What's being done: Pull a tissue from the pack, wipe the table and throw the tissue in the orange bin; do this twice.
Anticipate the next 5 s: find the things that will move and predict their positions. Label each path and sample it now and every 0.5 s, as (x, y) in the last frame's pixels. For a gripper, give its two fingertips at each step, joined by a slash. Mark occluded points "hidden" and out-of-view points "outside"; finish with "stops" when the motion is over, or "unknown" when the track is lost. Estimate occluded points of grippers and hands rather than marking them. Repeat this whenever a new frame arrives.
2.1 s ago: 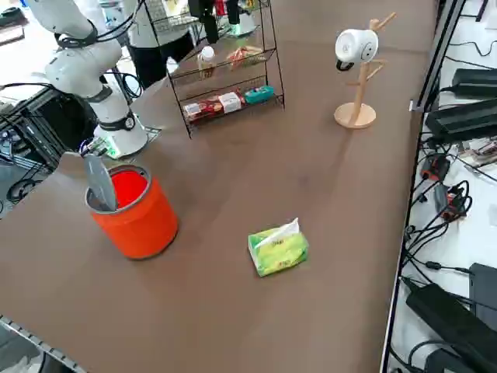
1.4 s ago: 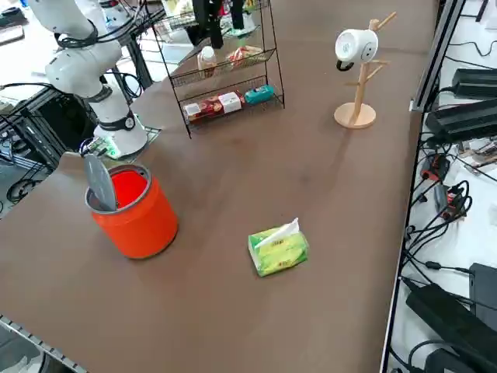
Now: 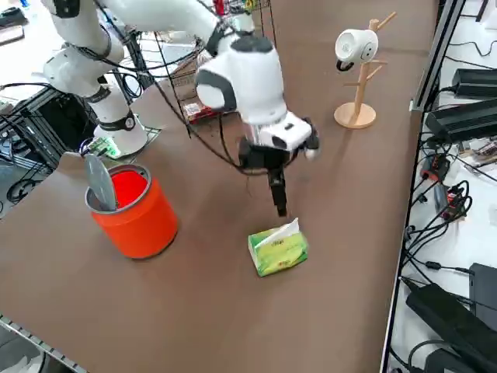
white tissue: (280, 233) (280, 233) (280, 233) (280, 233) (279, 232) (277, 229) (271, 213) (265, 173) (261, 143) (258, 131) (255, 122)
gripper: (282, 213)/(278, 189) (279, 236)/(269, 214) (278, 241)/(269, 224) (278, 240)/(271, 229) (276, 236)/(275, 234) (275, 230)/(274, 230) (264, 194)/(264, 194) (260, 150)/(260, 150) (263, 112)/(263, 112) (263, 104)/(263, 103) (254, 107)/(254, 107)

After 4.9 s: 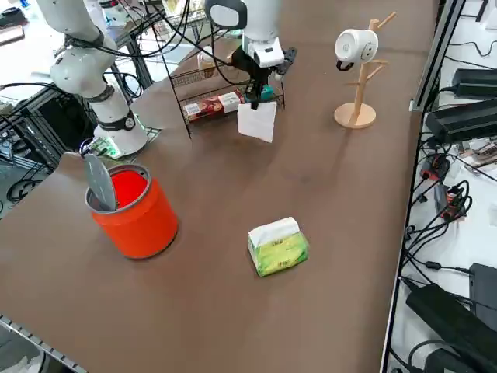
white tissue: (256, 121) (250, 123) (244, 125) (238, 127) (238, 130) (238, 133) (238, 135) (236, 137) stops
gripper: (256, 106)/(256, 106) (248, 108)/(248, 108) (239, 110)/(239, 110) (237, 114)/(237, 114) (236, 120)/(236, 120) (238, 126)/(238, 125) (236, 127)/(236, 127) (233, 130)/(233, 130) (233, 137)/(233, 136) (235, 141)/(235, 141) (238, 142)/(238, 142)

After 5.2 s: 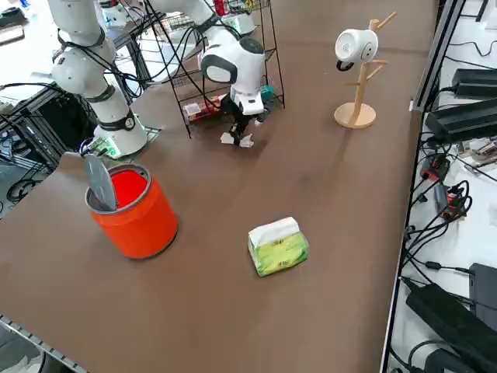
white tissue: (237, 140) (237, 139) (238, 138) (238, 138) (237, 139) (236, 141) (238, 139) (240, 137) (233, 128) (224, 118) (209, 113)
gripper: (238, 143)/(238, 142) (239, 142)/(239, 142) (247, 138)/(247, 138) (250, 136)/(250, 136) (241, 137)/(241, 137) (235, 140)/(235, 139) (242, 140)/(242, 140) (250, 134)/(250, 134) (245, 115)/(245, 114) (235, 102)/(235, 102) (206, 98)/(207, 98)

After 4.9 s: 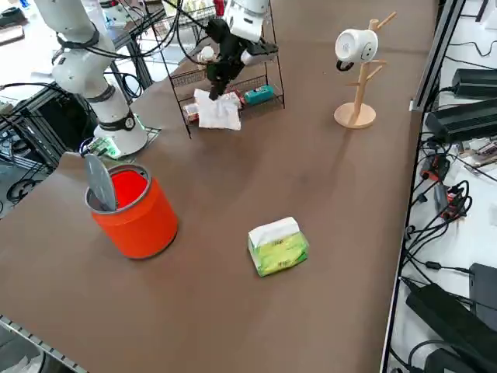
white tissue: (217, 110) (184, 122) (151, 134) (118, 145) hidden hidden hidden hidden hidden hidden hidden
gripper: (215, 98)/(215, 98) (171, 101)/(171, 101) (121, 115)/(121, 115) (110, 136)/(110, 136) (111, 158)/(111, 158) (114, 168)/(120, 166) (115, 167)/(143, 155) (159, 156)/(184, 138) (219, 195)/(225, 172) (255, 217)/(249, 195) (269, 228)/(260, 209)

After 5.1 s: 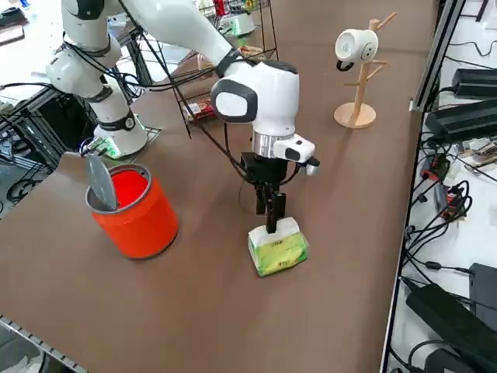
white tissue: (274, 232) (274, 232) (275, 232) (274, 226) (271, 216) (266, 180) (260, 159) (254, 146) (249, 137) (249, 139) (248, 141)
gripper: (270, 231)/(261, 213) (271, 238)/(262, 225) (271, 238)/(266, 231) (273, 233)/(273, 233) (266, 211)/(266, 211) (260, 156)/(260, 155) (254, 126)/(254, 126) (245, 117)/(245, 117) (250, 119)/(250, 119) (248, 123)/(248, 123) (240, 130)/(240, 130)

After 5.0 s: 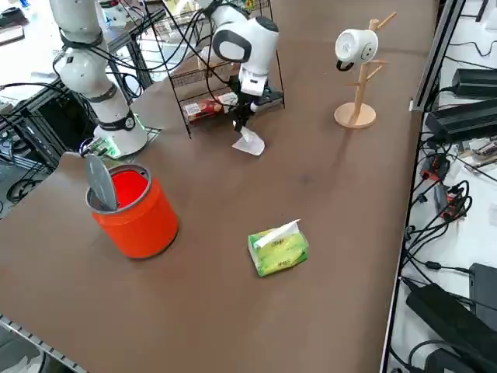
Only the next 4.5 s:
white tissue: (248, 141) (248, 143) (247, 145) (246, 146) (245, 146) (241, 147) (234, 148) (227, 149) stops
gripper: (240, 130)/(240, 130) (235, 135)/(235, 134) (233, 141)/(234, 141) (231, 145)/(231, 145) (231, 145)/(231, 145) (225, 145)/(226, 145) (219, 144)/(219, 144) (211, 144)/(211, 144) (213, 146)/(213, 146) (222, 149)/(222, 149)

